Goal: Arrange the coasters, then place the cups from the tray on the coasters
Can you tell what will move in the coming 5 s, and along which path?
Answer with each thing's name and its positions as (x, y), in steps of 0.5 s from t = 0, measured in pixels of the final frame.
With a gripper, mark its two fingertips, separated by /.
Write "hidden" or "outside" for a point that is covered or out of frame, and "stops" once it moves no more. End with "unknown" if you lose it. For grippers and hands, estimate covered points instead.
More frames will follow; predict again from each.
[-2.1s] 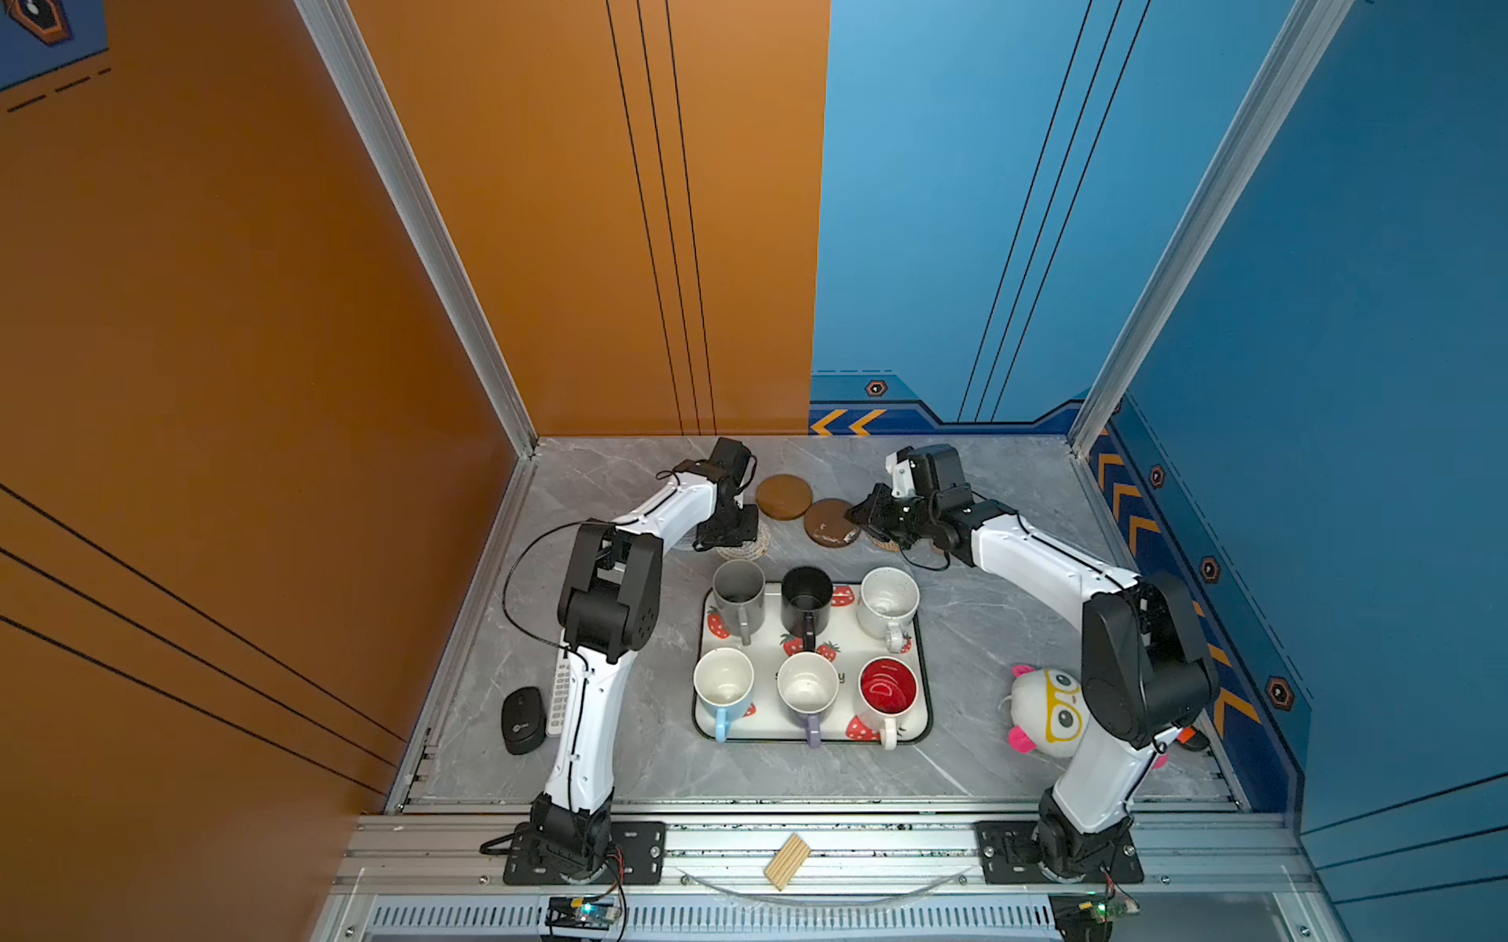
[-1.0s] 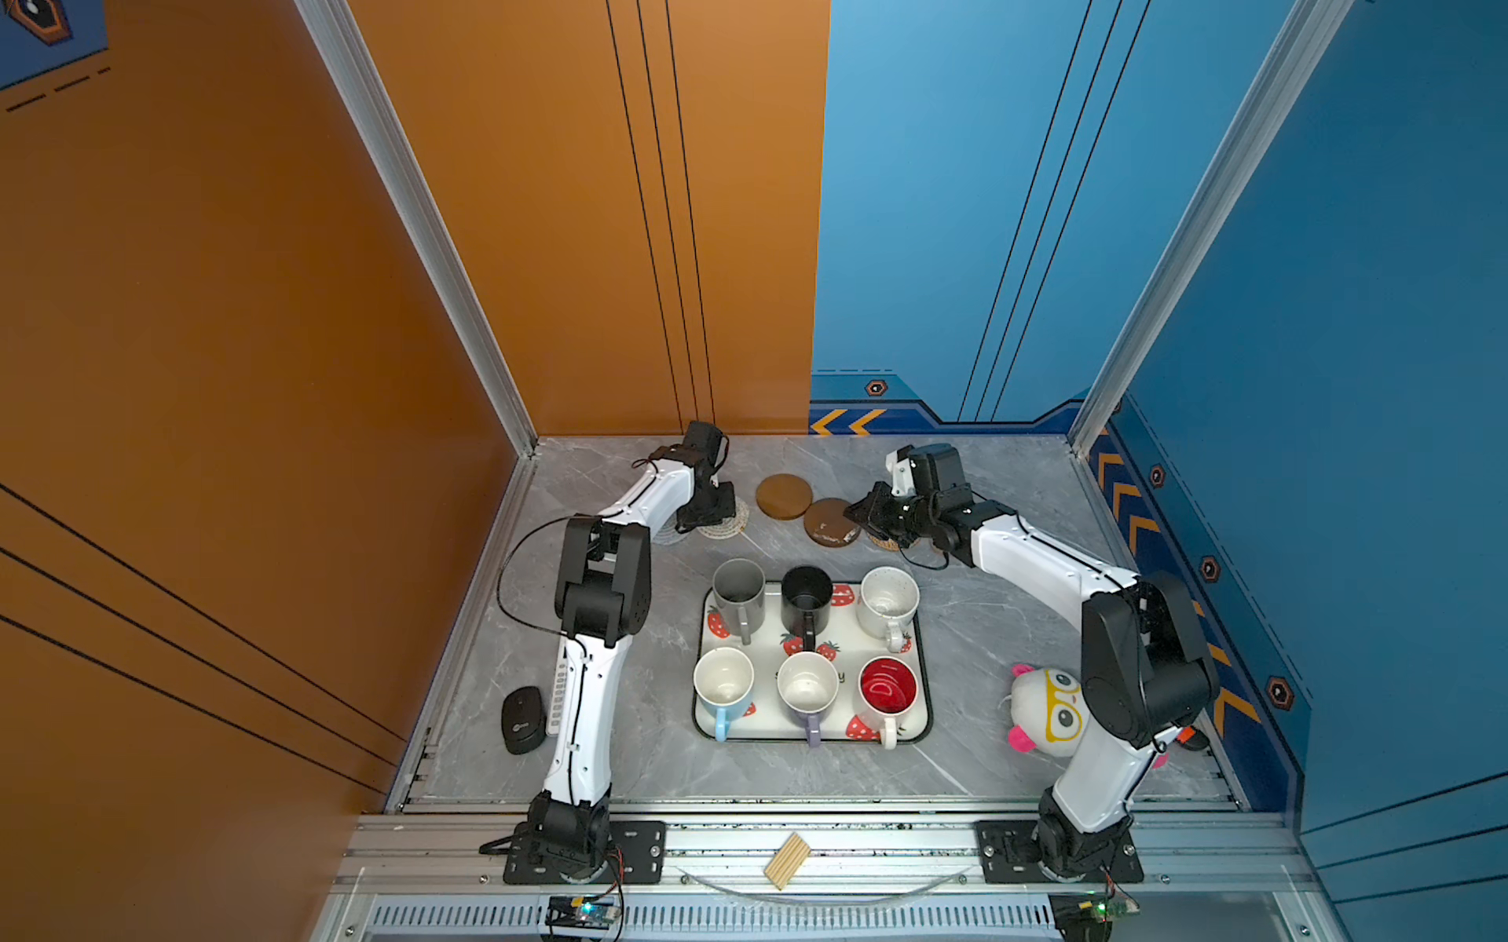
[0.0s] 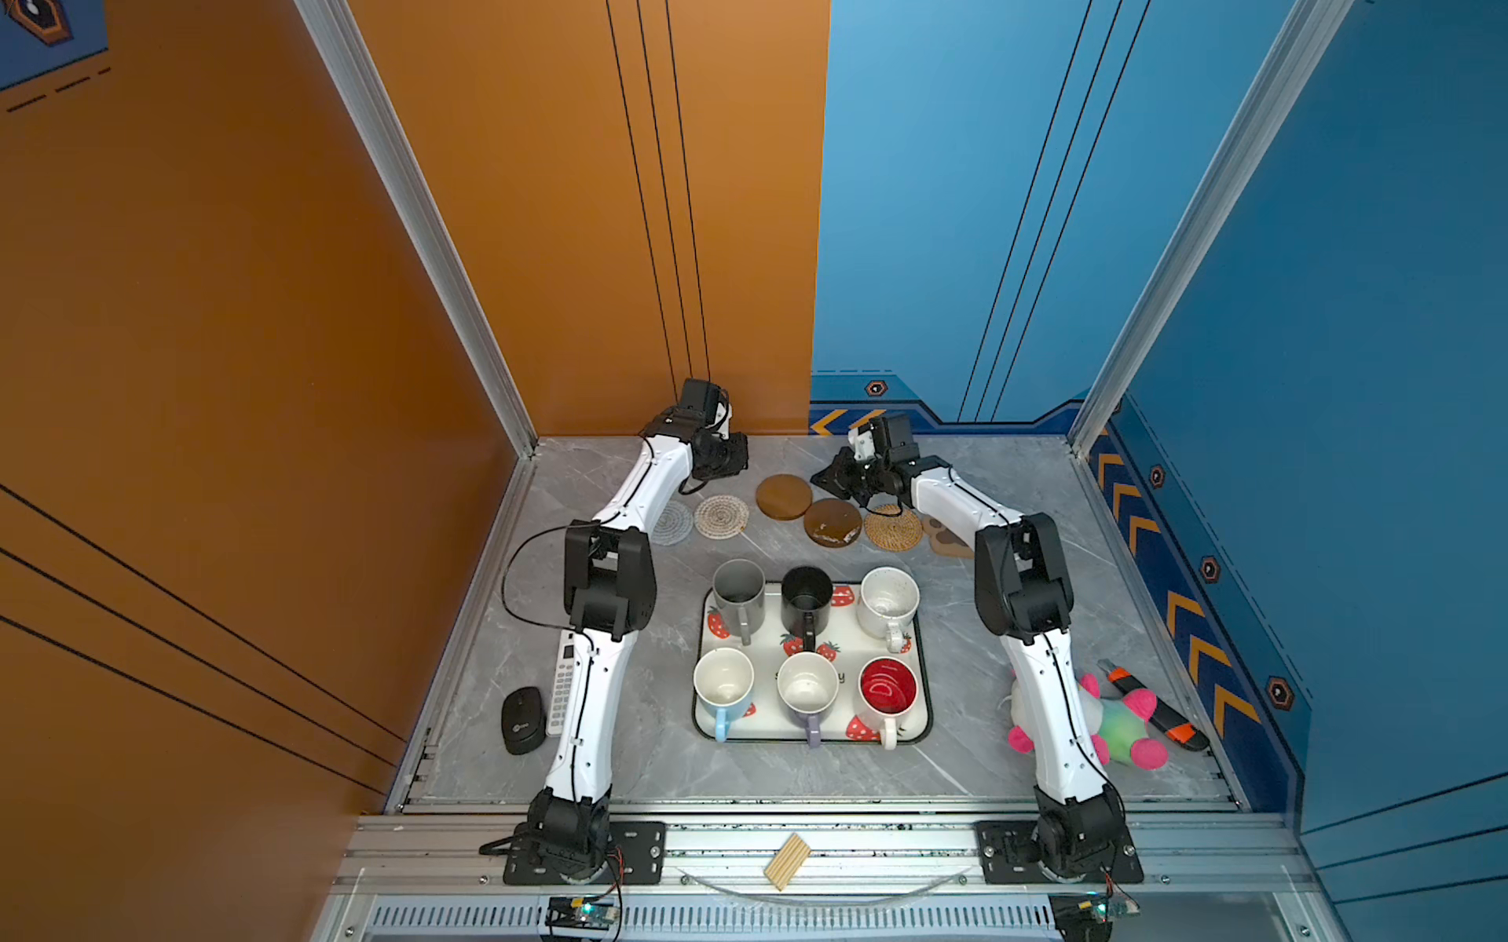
robot's left gripper: (742, 465)/(743, 465) (752, 479)/(752, 479) (753, 480)/(753, 479) (760, 476)/(760, 475) (762, 482)/(762, 481) (766, 483)/(767, 482) (773, 490)/(773, 490) (772, 489)/(773, 489) (791, 444)/(792, 444) (794, 540)/(795, 540) (789, 546)/(789, 546)
robot's right gripper: (814, 478)/(815, 479) (826, 476)/(827, 477) (821, 481)/(821, 482) (817, 479)/(817, 480) (800, 485)/(800, 486) (796, 492)/(796, 492) (797, 498)/(798, 499) (812, 477)/(813, 477) (852, 479)/(853, 479) (875, 552)/(877, 552) (864, 553)/(865, 554)

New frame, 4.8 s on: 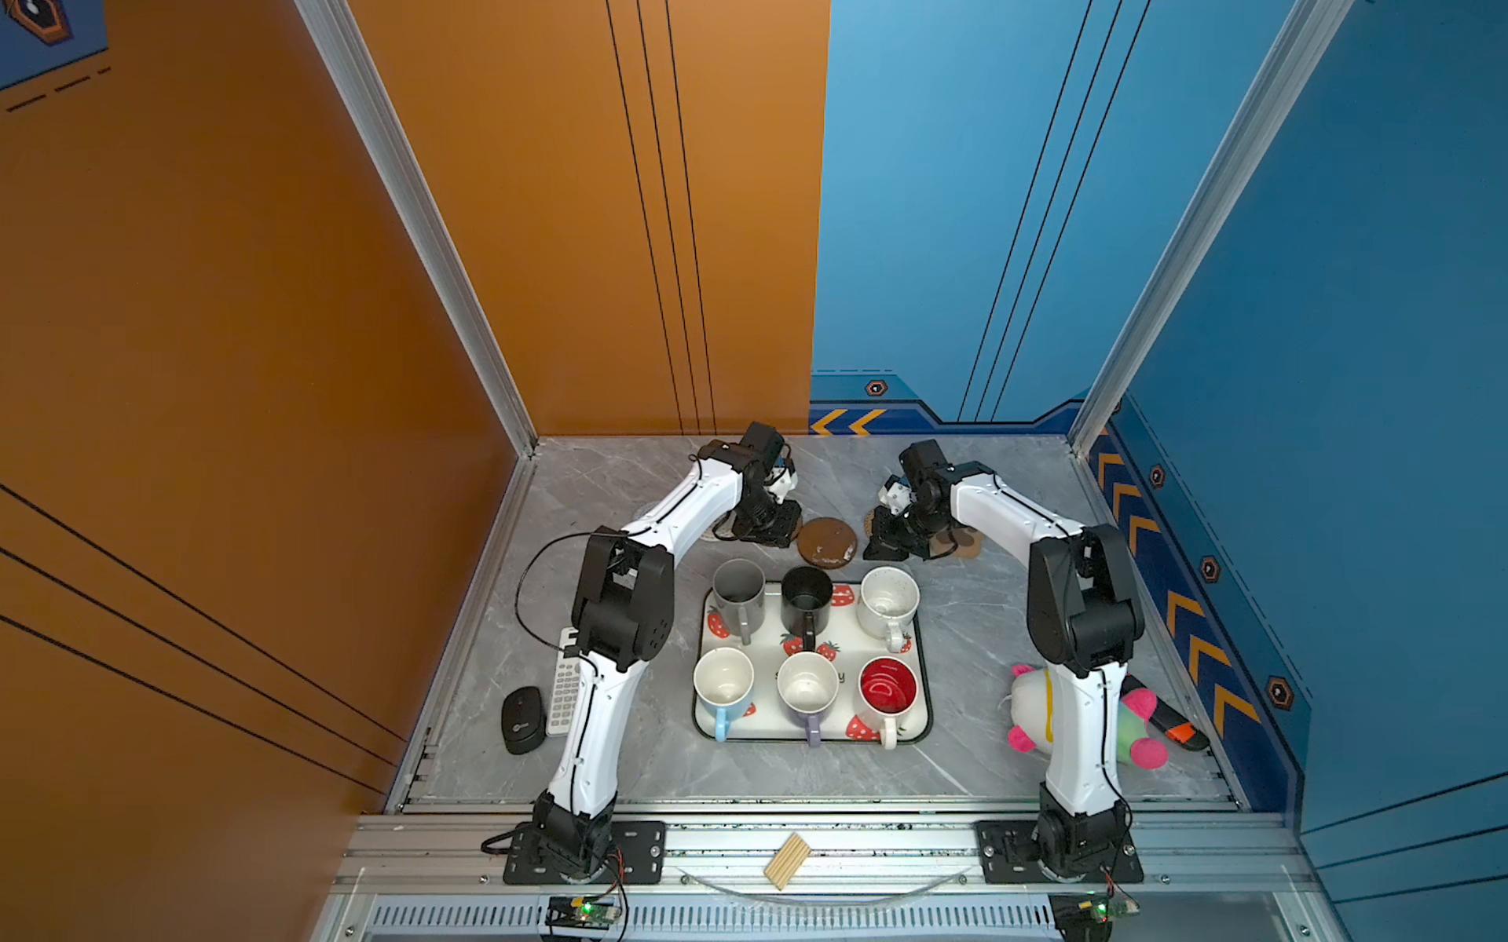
robot's left gripper: (789, 545)/(790, 545) (787, 553)/(787, 553) (788, 560)/(789, 560) (797, 563)/(798, 563) (808, 557)/(809, 556) (816, 546)/(817, 546) (809, 540)/(810, 540) (799, 515)/(800, 515) (777, 502)/(777, 502) (763, 502)/(764, 502) (750, 499)/(750, 499)

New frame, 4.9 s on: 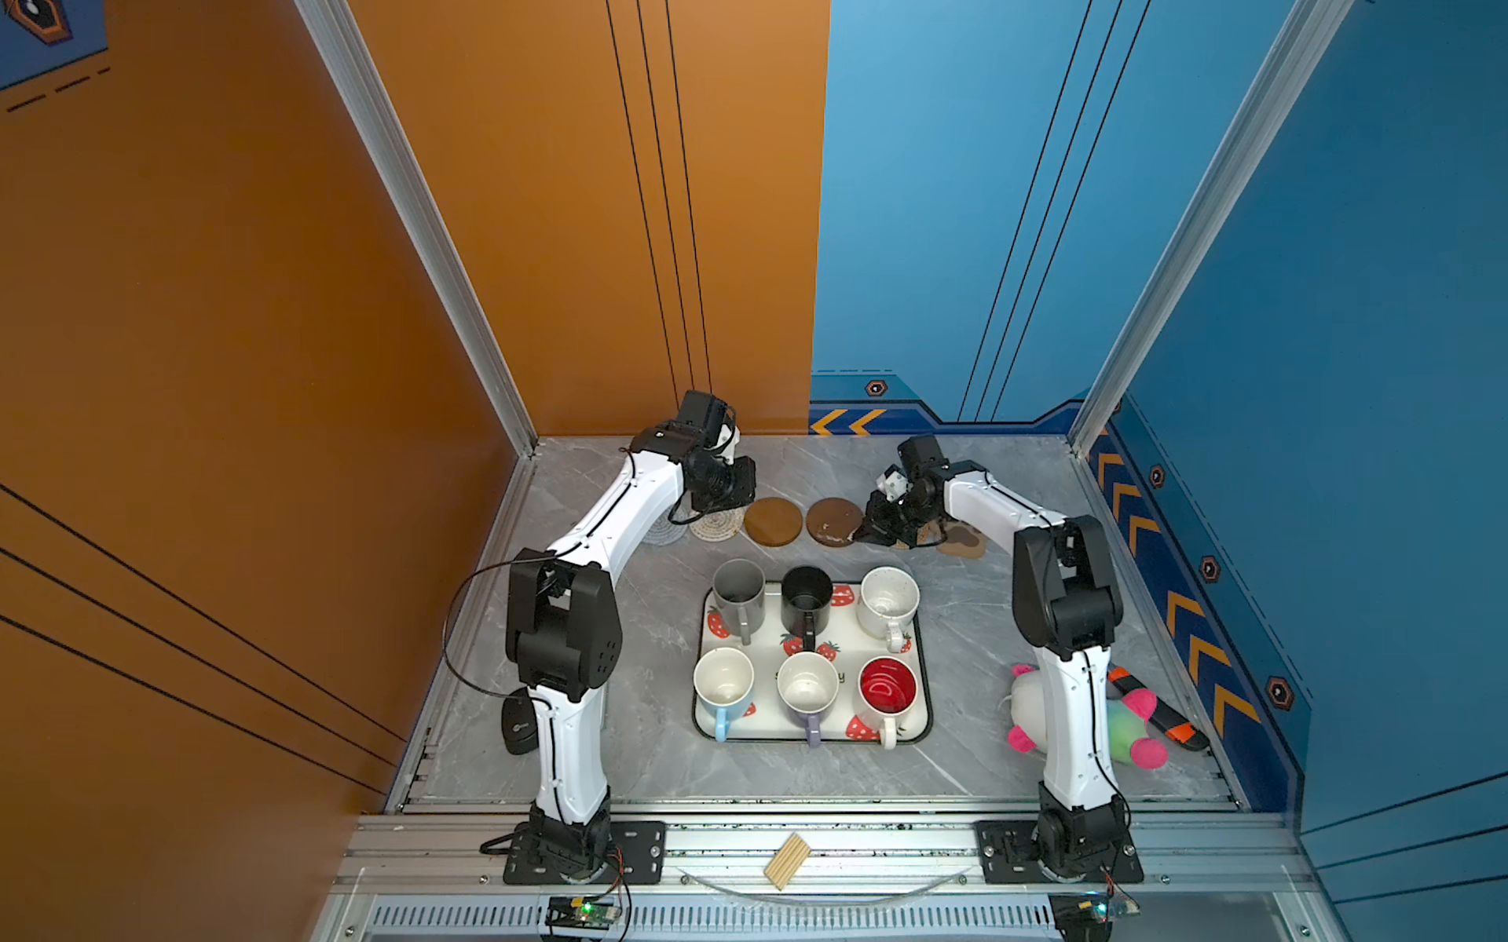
robot's left gripper: (752, 499)/(752, 498) (752, 500)/(753, 499) (759, 491)/(760, 490) (759, 484)/(760, 484) (759, 481)/(760, 481) (765, 483)/(766, 483) stops
robot's right gripper: (856, 536)/(857, 537) (920, 506)/(921, 507) (914, 539)/(915, 540) (911, 533)/(912, 533) (907, 529)/(908, 529) (906, 495)/(908, 496) (980, 510)/(993, 523) (984, 540)/(1000, 555) (981, 542)/(996, 557) (979, 535)/(992, 547) (978, 528)/(988, 539)

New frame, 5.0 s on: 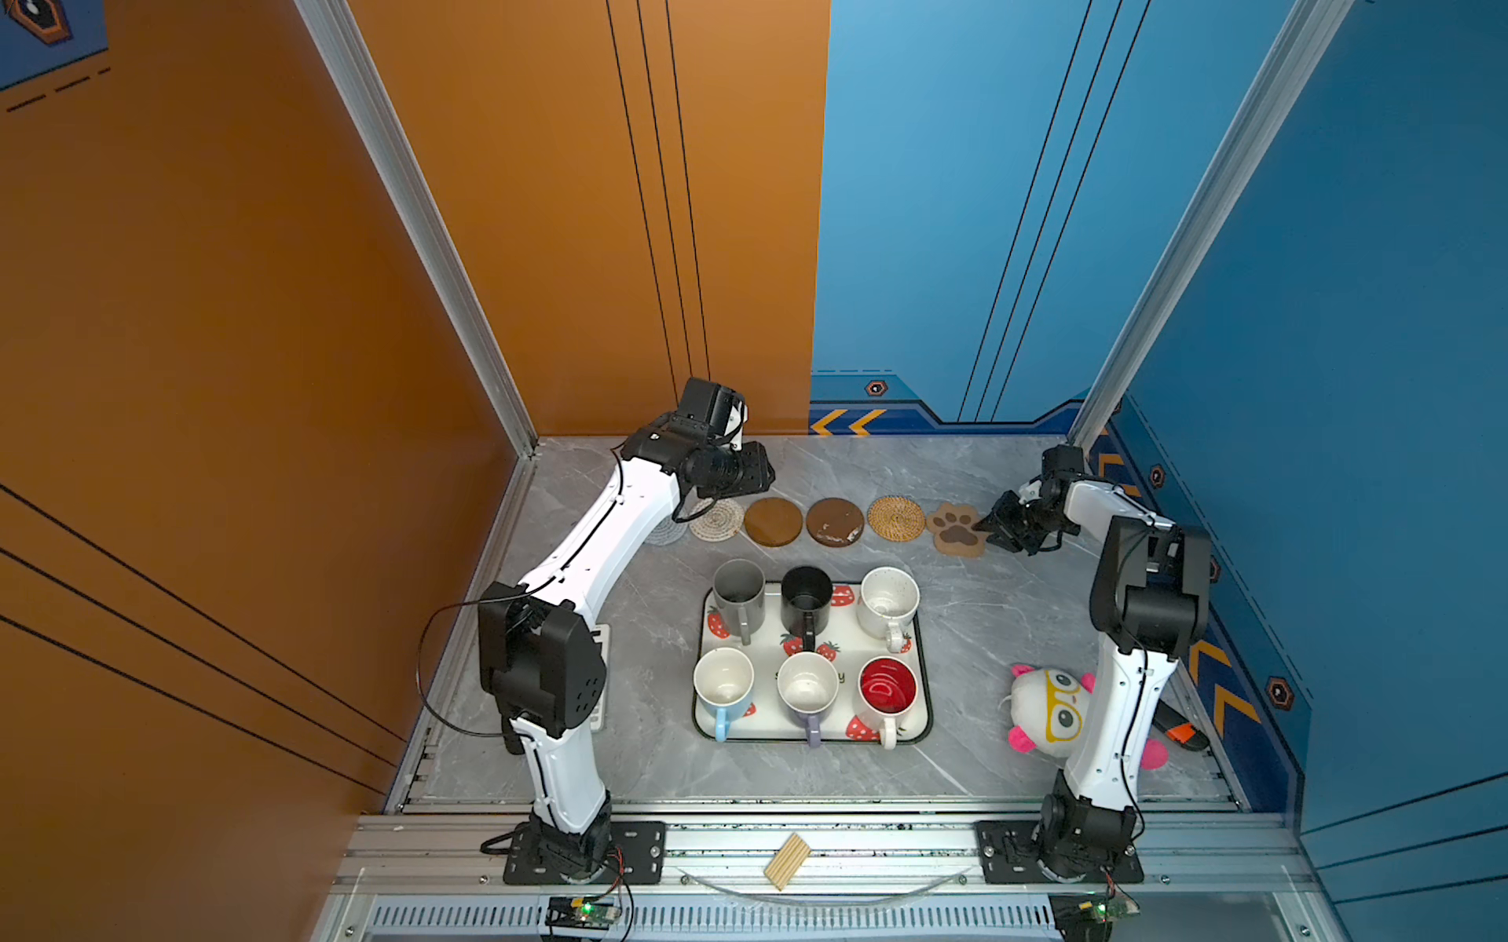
robot's left gripper: (751, 481)/(775, 476) (749, 481)/(774, 476) (748, 479)/(773, 475) (747, 477)/(773, 472) (758, 476)/(784, 472) (745, 482)/(772, 478) (726, 547)/(754, 545) (714, 541)/(745, 541) (697, 544)/(731, 543) stops
robot's right gripper: (978, 528)/(988, 539) (975, 521)/(984, 531) (979, 510)/(989, 521) (988, 465)/(1003, 475) (966, 444)/(1022, 474) (947, 476)/(982, 490) (916, 582)/(959, 581) (892, 648)/(937, 645) (884, 639)/(914, 640) stops

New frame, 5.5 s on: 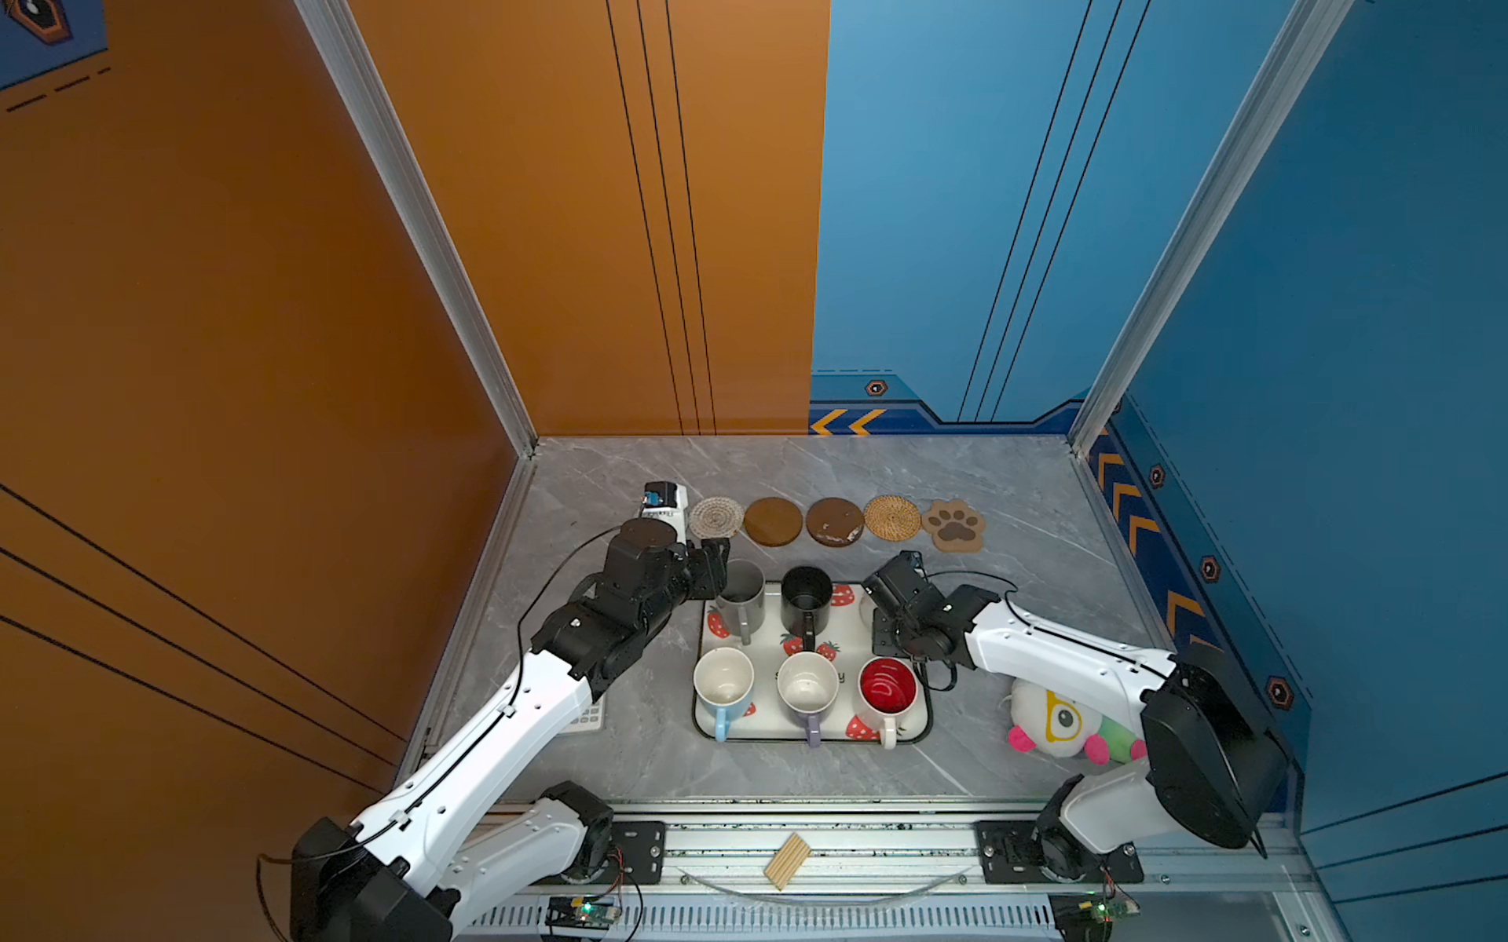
white mug: (888, 605) (916, 566) (943, 527) (956, 507) stops
robot's right gripper: (890, 634)/(898, 635) (907, 628)/(916, 628) (944, 562)/(953, 563) (961, 533)/(970, 534) (957, 517)/(965, 519) (958, 519)/(965, 520) (958, 525)/(965, 526) (963, 527)/(970, 528) (962, 528)/(970, 529) (960, 529)/(968, 530) (949, 526)/(976, 530)

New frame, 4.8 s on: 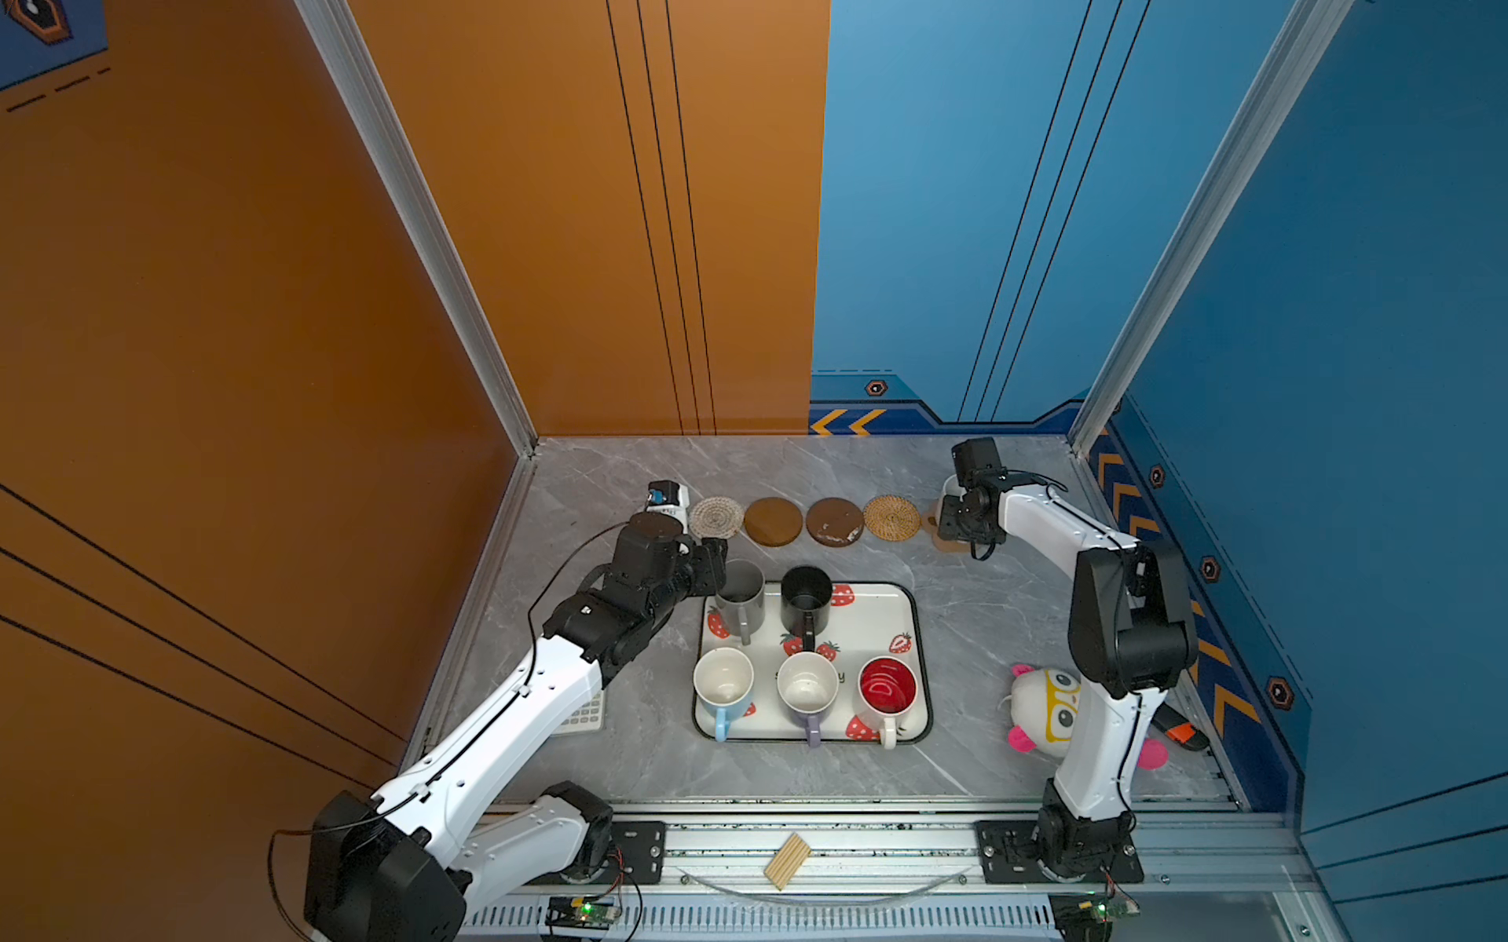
robot's left gripper: (693, 547)/(725, 545) (687, 545)/(721, 543) (701, 556)/(739, 556) (711, 571)/(749, 575) (719, 595)/(754, 600) (729, 622)/(758, 627) (731, 626)/(754, 629) (733, 625)/(740, 626) (730, 623)/(737, 624) (731, 601)/(739, 601) (701, 558)/(709, 558)
robot's right gripper: (955, 527)/(971, 530) (963, 512)/(1000, 521) (925, 512)/(973, 524) (917, 546)/(966, 558) (939, 550)/(987, 565) (941, 547)/(988, 563) stops

